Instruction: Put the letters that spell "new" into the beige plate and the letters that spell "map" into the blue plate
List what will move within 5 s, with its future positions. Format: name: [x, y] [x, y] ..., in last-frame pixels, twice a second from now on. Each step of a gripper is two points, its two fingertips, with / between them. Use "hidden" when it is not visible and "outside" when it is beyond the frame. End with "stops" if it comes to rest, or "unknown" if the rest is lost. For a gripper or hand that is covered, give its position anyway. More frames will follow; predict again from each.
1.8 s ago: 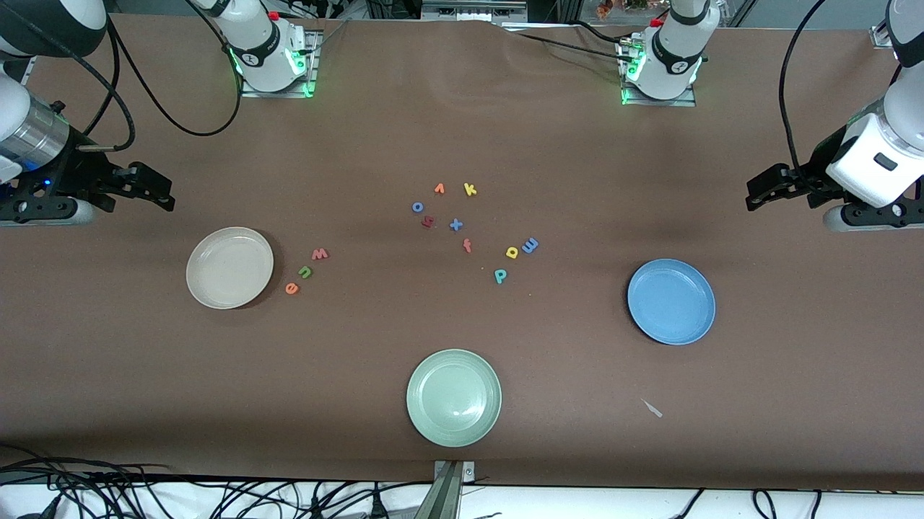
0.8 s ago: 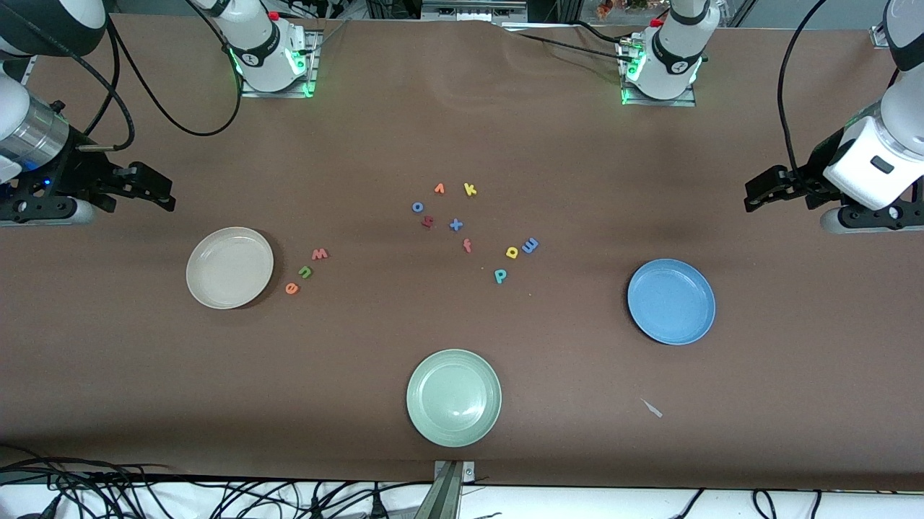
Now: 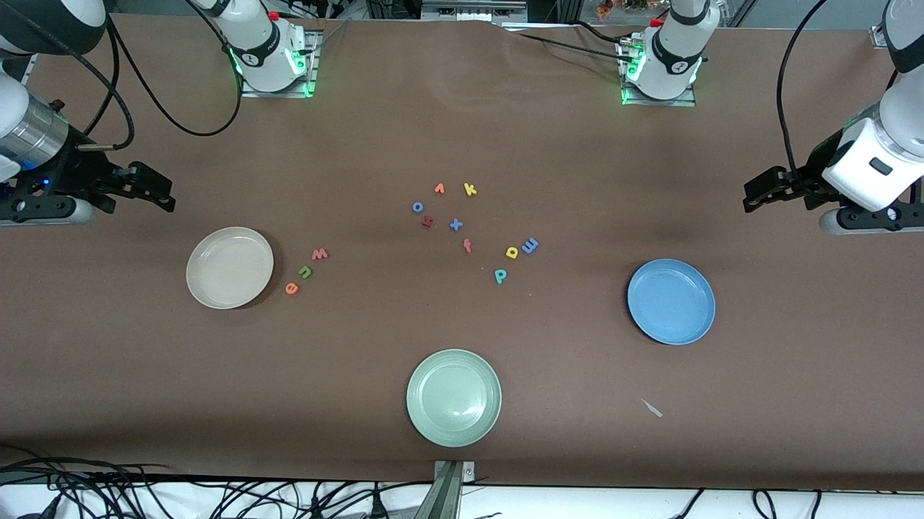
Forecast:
robot's left gripper: [747, 206]/[803, 204] [746, 207]/[802, 205] [746, 209]/[802, 206] [746, 209]/[801, 207] [744, 210]/[800, 208] [740, 213]/[795, 211] [740, 214]/[795, 211] [740, 214]/[795, 211] [740, 214]/[795, 212] [735, 219]/[789, 217] [734, 222]/[788, 219]

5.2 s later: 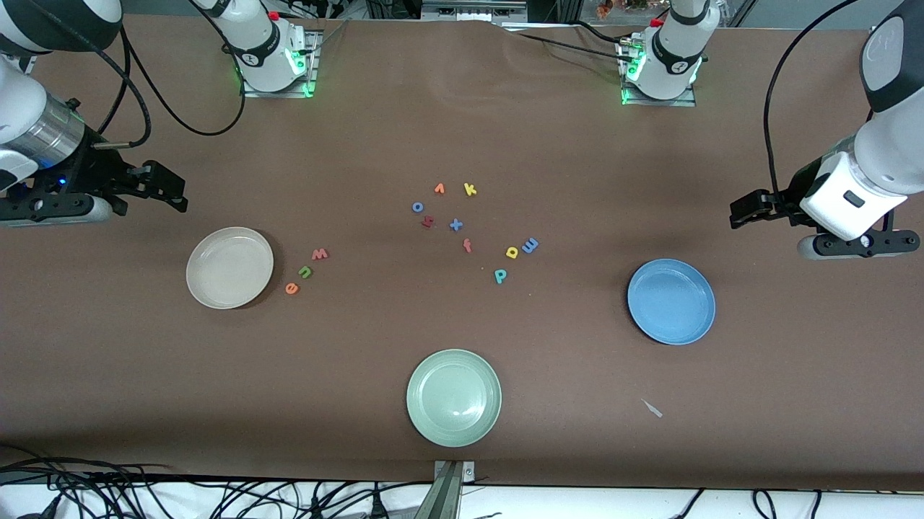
robot's left gripper: [734, 222]/[788, 220] [731, 225]/[785, 223] [721, 227]/[774, 228] [624, 258]/[671, 267] [541, 264]/[581, 277] [500, 248]/[536, 262] [508, 234]/[541, 248] [512, 237]/[536, 251] [526, 242]/[535, 248] [591, 266]/[601, 272] [648, 285]/[658, 292]
robot's right gripper: [128, 211]/[182, 207] [127, 211]/[182, 208] [127, 211]/[181, 208] [126, 211]/[181, 208] [126, 211]/[180, 208] [126, 211]/[180, 208] [139, 220]/[192, 217] [155, 234]/[206, 231] [192, 255]/[243, 246] [220, 264]/[265, 252] [253, 290]/[293, 279]

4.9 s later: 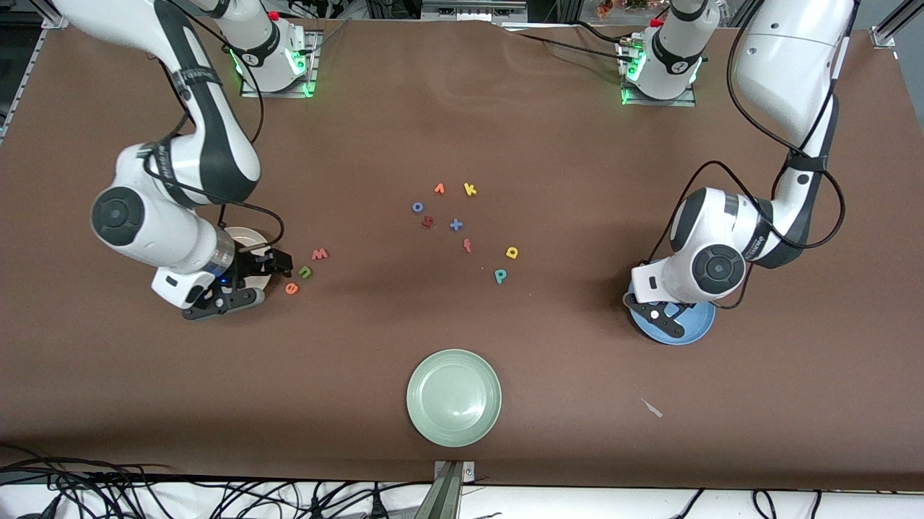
robot's left gripper: [650, 283]/[659, 290] [632, 281]/[657, 299] [548, 255]/[585, 271] [493, 242]/[528, 255] [499, 251]/[523, 260] [498, 246]/[515, 253] [519, 250]/[529, 254] [607, 282]/[618, 287] [668, 294]/[681, 303] [600, 284]/[636, 303] [523, 273]/[563, 275]
robot's right gripper: [246, 285]/[287, 274] [261, 301]/[299, 291] [269, 310]/[304, 300] [275, 304]/[307, 296] [277, 295]/[307, 287] [277, 286]/[304, 278] [276, 289]/[303, 282] [276, 296]/[303, 289] [278, 295]/[304, 288] stops

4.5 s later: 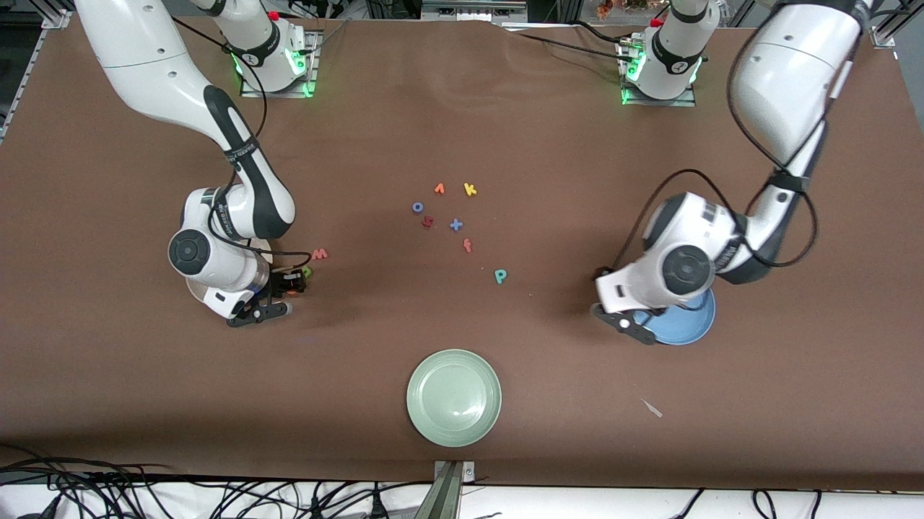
teal letter p: [500, 275] hidden hidden hidden hidden hidden hidden hidden hidden hidden [661, 307]
robot's left gripper: [606, 285]/[641, 304] [526, 273]/[566, 276] [490, 274]/[527, 272] [487, 272]/[513, 270] [496, 274]/[507, 273] [541, 287]/[553, 287] [611, 298]/[624, 299] [659, 298]/[671, 302] [657, 296]/[669, 300] [659, 301]/[688, 312] [675, 298]/[722, 313]
robot's right gripper: [281, 294]/[301, 289] [283, 293]/[301, 288] [287, 292]/[300, 288] [279, 292]/[292, 289] [225, 291]/[238, 285] [224, 278]/[237, 273] [223, 274]/[236, 269] [212, 271]/[226, 266] [213, 270]/[226, 265] [213, 270]/[227, 265] [236, 271]/[261, 264]

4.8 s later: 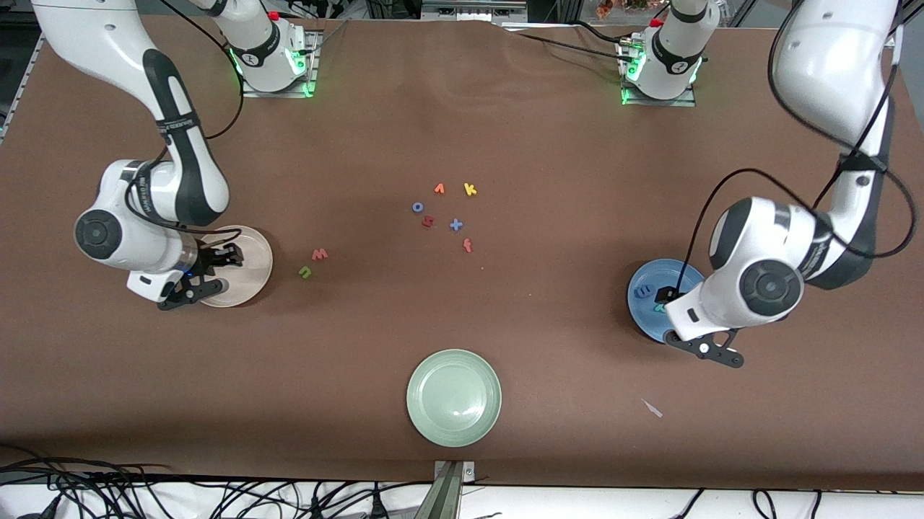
robot's left gripper: [667, 303]/[711, 318] [696, 286]/[748, 300] [747, 245]/[805, 257] [755, 208]/[812, 217] [762, 204]/[821, 213] [767, 193]/[827, 199] [744, 194]/[803, 202] [744, 196]/[802, 205] stops
robot's right gripper: [214, 272]/[239, 263] [259, 271]/[285, 266] [283, 276]/[308, 274] [292, 277]/[315, 275] [294, 275]/[316, 274] [299, 276]/[312, 275] [283, 272]/[296, 271] [243, 268]/[256, 265] [244, 262]/[269, 258] [295, 254]/[320, 252] [299, 254]/[323, 252]

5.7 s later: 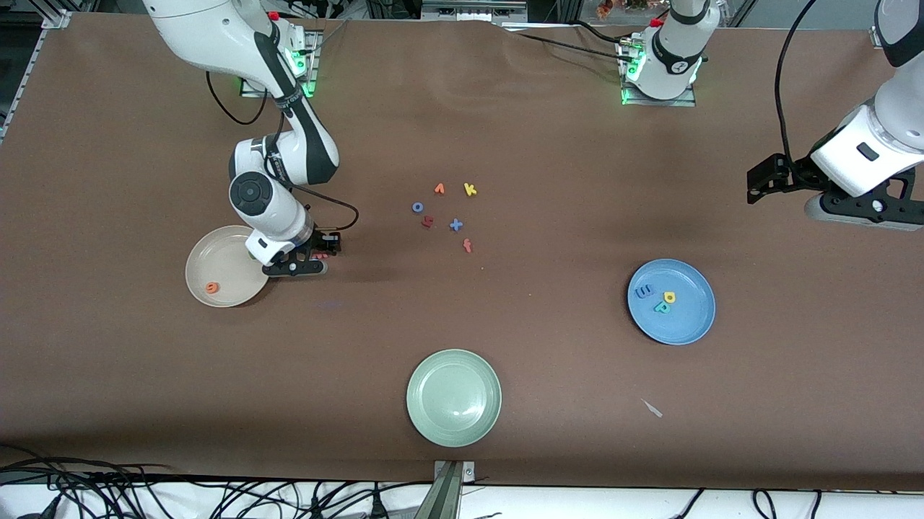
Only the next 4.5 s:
red letter w: [319, 254] [319, 254] [314, 258] [269, 260] [245, 267] [254, 277] stops
robot's left gripper: [751, 198]/[810, 205] [760, 199]/[819, 206] [761, 200]/[821, 206] [762, 200]/[821, 206] [767, 203]/[826, 208] [790, 208]/[848, 210] [791, 220]/[848, 221] [778, 220]/[835, 224] [772, 223]/[828, 227] [757, 221]/[814, 227]
robot's right gripper: [309, 253]/[333, 252] [310, 253]/[331, 252] [311, 256]/[325, 255] [255, 261]/[270, 258] [211, 251]/[234, 245] [168, 254]/[213, 240] [127, 248]/[179, 232] [109, 233]/[164, 216] [123, 216]/[177, 203] [106, 176]/[163, 166]

